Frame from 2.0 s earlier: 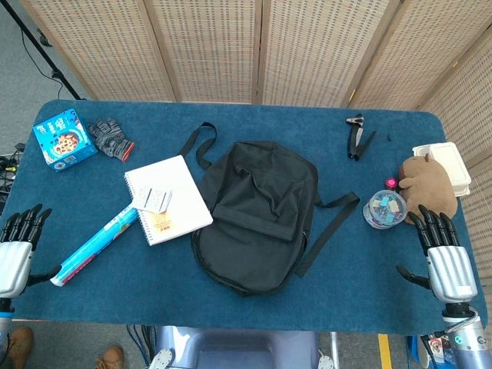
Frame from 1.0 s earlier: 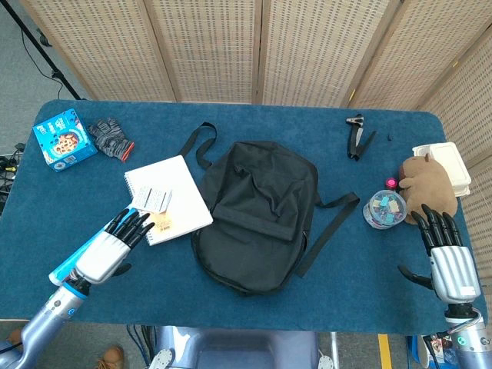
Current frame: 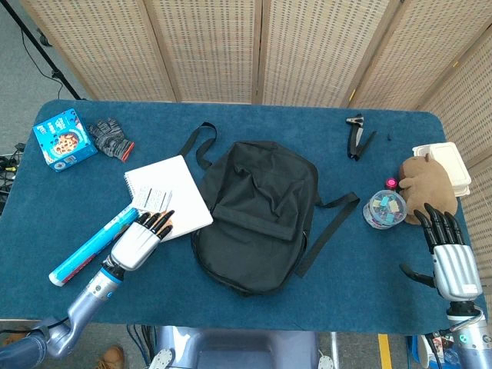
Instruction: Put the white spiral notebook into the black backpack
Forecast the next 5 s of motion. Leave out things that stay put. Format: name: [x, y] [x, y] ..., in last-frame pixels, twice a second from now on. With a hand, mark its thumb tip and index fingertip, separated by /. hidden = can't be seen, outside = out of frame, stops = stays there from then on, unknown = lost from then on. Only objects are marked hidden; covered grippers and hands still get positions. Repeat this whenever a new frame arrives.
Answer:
white spiral notebook: [168, 200] [168, 200] [168, 198] [160, 194] [146, 182] [150, 174] [149, 172] [146, 173] [144, 175] [138, 175] [133, 178]
small white printed card: [151, 200] [151, 200] [151, 198] [152, 188] [155, 168] stops
left robot hand: [155, 244]/[171, 227] [159, 239]/[177, 223] [158, 234]/[176, 220] [149, 224]/[161, 213] [132, 198]/[136, 189] [135, 181]/[137, 169] [131, 177]/[134, 165] [128, 177]/[130, 165] [126, 179]/[128, 167] [121, 180]/[121, 168] [115, 182]/[114, 171]
right robot hand: [400, 265]/[414, 211] [397, 267]/[411, 212] [396, 268]/[408, 213] [394, 271]/[404, 215] [371, 279]/[367, 223] [319, 295]/[294, 243] [304, 298]/[273, 254] [290, 295]/[260, 259] [275, 280]/[256, 252] [267, 268]/[258, 246] [267, 255]/[258, 230]

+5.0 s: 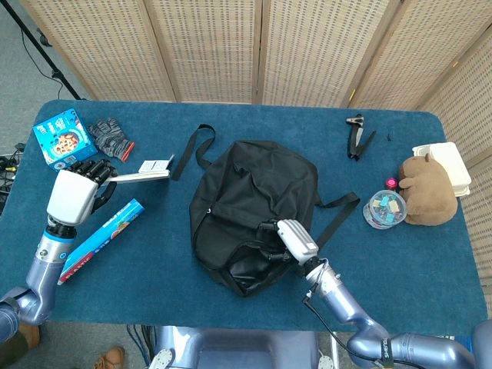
white spiral notebook: [133, 178] [137, 187] [143, 216] [155, 244] [220, 268] [238, 261] [245, 255] [250, 243] [252, 231] [253, 223] [253, 220]
left robot hand: [115, 182]/[114, 171] [108, 196]/[109, 187] [103, 225]/[106, 217] [108, 253]/[112, 243] [179, 272]/[186, 265] [209, 268]/[219, 266] [218, 266]/[228, 264] [228, 255]/[239, 251] [234, 244]/[244, 239] [237, 236]/[247, 228] [229, 245]/[249, 231]
right robot hand: [267, 255]/[258, 230] [267, 227]/[266, 209] [276, 217]/[274, 201] [281, 213]/[279, 196] [285, 215]/[282, 197] [287, 217]/[284, 198] [284, 222]/[281, 204] [284, 229]/[280, 209] [286, 234]/[283, 212] [292, 233]/[289, 210] [298, 224]/[296, 204]

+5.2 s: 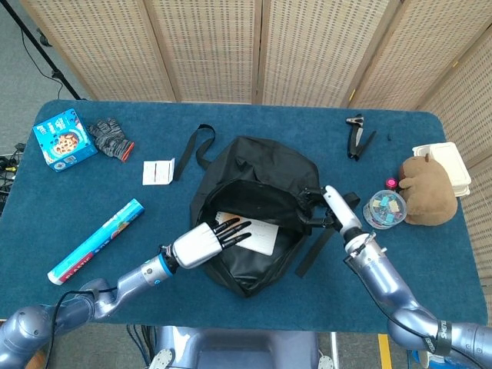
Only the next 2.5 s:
left robot hand: [224, 251]/[251, 234] [193, 241]/[216, 213] [166, 214]/[183, 175] [137, 218]/[144, 171] [92, 238]/[79, 184] [65, 250]/[43, 196]
right robot hand: [301, 218]/[298, 200] [298, 229]/[295, 210] [283, 266]/[274, 231] [300, 281]/[288, 221] [371, 255]/[372, 199] [406, 256]/[417, 203]

